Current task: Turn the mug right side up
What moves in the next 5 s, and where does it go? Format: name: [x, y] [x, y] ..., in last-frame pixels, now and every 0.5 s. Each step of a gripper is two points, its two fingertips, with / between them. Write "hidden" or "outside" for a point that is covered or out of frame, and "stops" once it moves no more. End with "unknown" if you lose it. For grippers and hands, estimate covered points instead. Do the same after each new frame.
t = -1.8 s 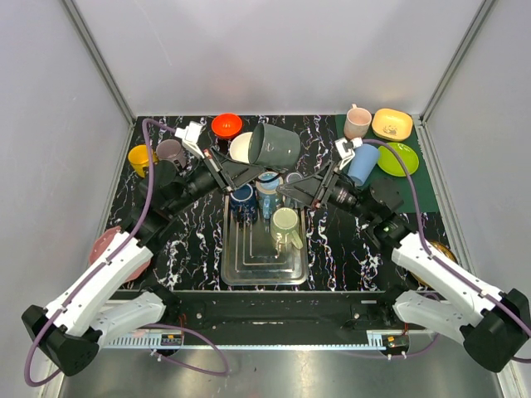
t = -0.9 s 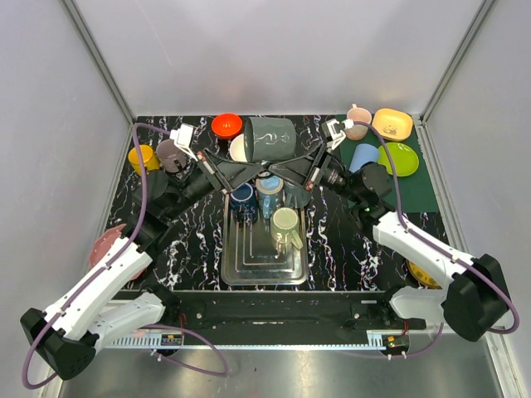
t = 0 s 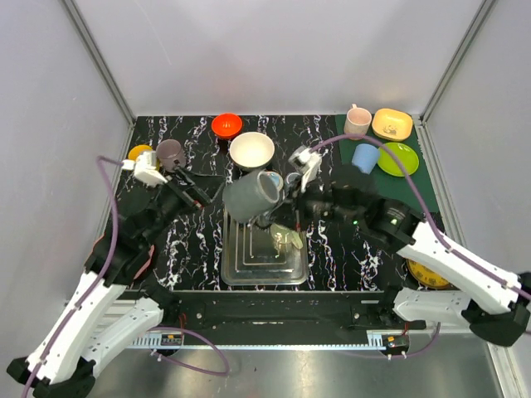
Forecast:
dark grey mug: [251, 197] [249, 221] [250, 233] stops
mauve mug: [171, 156] [171, 156] [171, 156] [171, 156] [171, 156] [171, 156] [171, 156] [171, 156] [180, 147] [216, 125] [258, 144]
left gripper: [212, 204]/[226, 178] [190, 211]/[193, 187] [181, 215]/[179, 192] [183, 216]/[183, 193] [184, 207]/[186, 188] [179, 185]/[186, 175] [176, 169]/[185, 166] [174, 168]/[184, 165] [180, 167]/[190, 161] [208, 163]/[218, 146] [251, 172]/[251, 165]
right gripper: [260, 226]/[264, 217] [261, 242]/[264, 235] [262, 250]/[266, 245] [260, 253]/[269, 248] [265, 249]/[276, 242] [288, 239]/[289, 223] [305, 232]/[300, 209] [307, 232]/[303, 208] [306, 222]/[302, 198] [305, 190]/[294, 171] [274, 177]/[276, 170]

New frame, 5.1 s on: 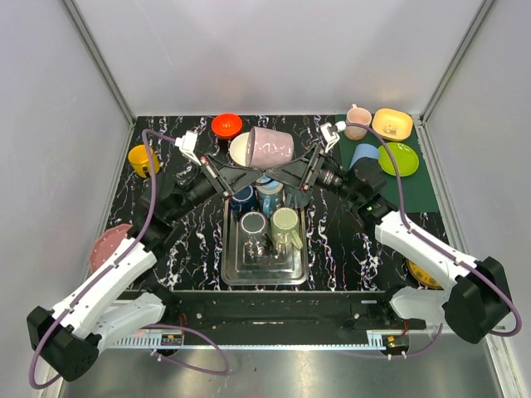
mauve mug: [270, 149] [268, 144] [255, 193] [245, 243] [242, 260] stops
yellow mug: [144, 161] [144, 161] [144, 161] [144, 161] [144, 161] [144, 161] [144, 161] [144, 161] [145, 161] [147, 159] [158, 157]
left gripper: [263, 174]/[260, 170] [264, 171]/[261, 167] [218, 190]/[219, 170] [186, 204]/[186, 178] [180, 208]/[177, 184] [183, 210]/[178, 186] [177, 186]/[179, 176] [156, 176]/[161, 166] [151, 174]/[159, 164] [149, 174]/[157, 164] [157, 174]/[165, 165]
right gripper: [266, 174]/[271, 169] [266, 171]/[271, 167] [264, 217]/[268, 210] [260, 260]/[264, 253] [258, 276]/[262, 269] [253, 283]/[263, 272] [275, 250]/[266, 227] [299, 231]/[291, 210] [306, 225]/[300, 203] [305, 223]/[299, 200] [300, 222]/[292, 200]

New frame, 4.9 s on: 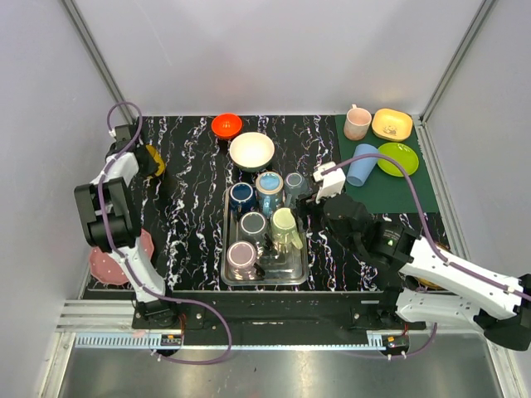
yellow mug: [150, 161] [207, 130] [265, 152] [266, 151] [263, 146] [257, 147] [276, 175] [281, 213] [286, 252] [283, 258] [283, 258]
left gripper: [150, 175]/[158, 167] [199, 167]/[214, 149] [262, 177]/[259, 173] [263, 177]/[260, 173] [265, 173]/[261, 169] [263, 176]/[260, 171] [248, 200]/[255, 191] [223, 211]/[228, 193] [197, 221]/[201, 195] [196, 226]/[198, 200] [208, 221]/[203, 193]
right gripper: [301, 222]/[295, 200] [290, 220]/[271, 201] [256, 194]/[263, 187] [264, 180]/[270, 175] [265, 173]/[270, 169] [263, 172]/[268, 168] [277, 202]/[281, 195] [288, 235]/[291, 229] [298, 269]/[301, 262] [295, 275]/[299, 268] [306, 241]/[305, 222]

